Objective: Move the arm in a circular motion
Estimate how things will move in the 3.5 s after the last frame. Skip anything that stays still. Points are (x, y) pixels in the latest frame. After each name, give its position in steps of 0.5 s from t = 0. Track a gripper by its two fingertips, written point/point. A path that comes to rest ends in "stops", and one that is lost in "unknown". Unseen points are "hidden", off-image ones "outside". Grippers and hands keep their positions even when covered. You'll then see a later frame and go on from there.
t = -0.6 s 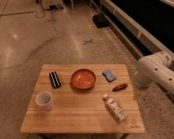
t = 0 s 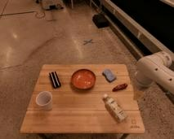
robot's right gripper: (134, 98)/(129, 82) (127, 90)/(124, 75) (112, 78)/(108, 65) (93, 75)/(89, 63) (80, 81)/(74, 68) (73, 87)/(65, 74) (79, 96)/(71, 82) (95, 97)/(86, 82)

